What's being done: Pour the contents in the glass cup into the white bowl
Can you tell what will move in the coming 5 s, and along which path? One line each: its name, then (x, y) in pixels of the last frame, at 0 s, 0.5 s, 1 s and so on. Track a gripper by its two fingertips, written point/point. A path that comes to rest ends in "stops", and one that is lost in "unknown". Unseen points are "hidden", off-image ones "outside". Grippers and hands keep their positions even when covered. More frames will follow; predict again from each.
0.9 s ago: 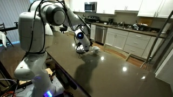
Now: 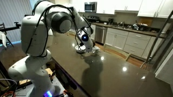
gripper: (90, 51)/(94, 47) (90, 51)/(94, 48) (90, 51)/(94, 48) (93, 48)/(97, 45) (93, 48)/(97, 45) (92, 49)/(97, 46) (92, 51)/(96, 48) (91, 52)/(96, 49) (90, 52)/(94, 50) stops

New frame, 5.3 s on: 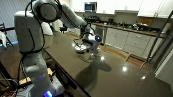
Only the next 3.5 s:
gripper: (88, 52)/(93, 51) (88, 53)/(93, 51) (88, 54)/(93, 53) (87, 54)/(93, 52) (88, 53)/(94, 51) (89, 49)/(95, 48) (90, 47)/(96, 44) (91, 44)/(96, 41)

